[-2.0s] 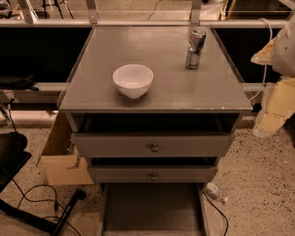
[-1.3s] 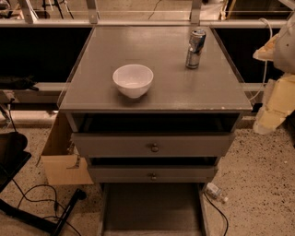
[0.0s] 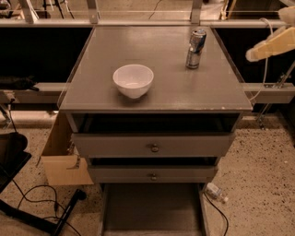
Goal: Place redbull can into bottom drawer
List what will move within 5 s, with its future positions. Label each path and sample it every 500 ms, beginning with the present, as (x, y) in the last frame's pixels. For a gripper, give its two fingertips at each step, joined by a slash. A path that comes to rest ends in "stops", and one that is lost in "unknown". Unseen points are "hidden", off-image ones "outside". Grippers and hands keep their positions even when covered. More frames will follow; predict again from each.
Red Bull can: (195, 49) (195, 49) (195, 49) (195, 49) (195, 49) (194, 48) (194, 47) (193, 45) (194, 41) (220, 25) (245, 10)
robot gripper: (248, 56)/(278, 13) (232, 53)/(256, 17) (216, 51)/(233, 22) (202, 50)/(214, 26) (190, 53)/(200, 30) (181, 49)/(193, 31) (180, 47)/(189, 38) (180, 45)/(186, 39) (181, 41)/(187, 34) outside outside

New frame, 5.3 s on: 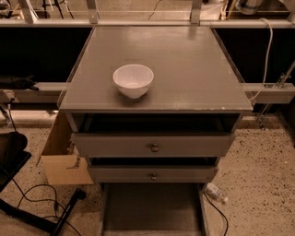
Red Bull can: (263, 0) (265, 26) (274, 83) (239, 136) (221, 159) (213, 167) (208, 173) (200, 184) (195, 191) (190, 191) (178, 197)
robot gripper: outside (245, 28)/(258, 12) (253, 78)/(263, 65) (222, 132)/(230, 121) (207, 155)/(215, 146) (200, 162)/(208, 154) (197, 168)/(204, 159) (190, 181)/(196, 173) (185, 189)/(191, 179) (180, 190)/(185, 180) (170, 198)/(173, 188)

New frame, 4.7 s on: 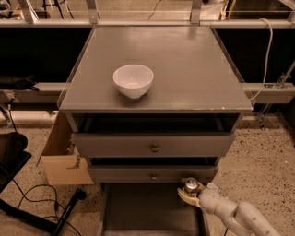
Red Bull can: (188, 191) (175, 200) (169, 207) (165, 212) (163, 215) (163, 216) (163, 216) (162, 217) (164, 218) stops
robot gripper: (178, 190)/(183, 180) (167, 201)/(170, 191) (162, 209)/(163, 198) (158, 216)/(159, 204) (156, 219)/(157, 207) (155, 221)/(156, 209) (155, 221)/(156, 209) (154, 224)/(156, 208) (160, 234)/(162, 197) (163, 234)/(162, 197) (171, 234)/(165, 198)

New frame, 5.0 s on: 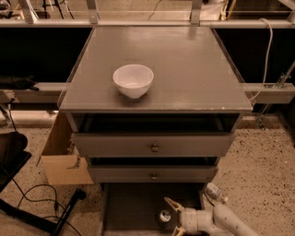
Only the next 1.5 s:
robot gripper: (171, 234)/(165, 198) (174, 234)/(174, 193) (177, 234)/(184, 187) (179, 234)/(190, 184)

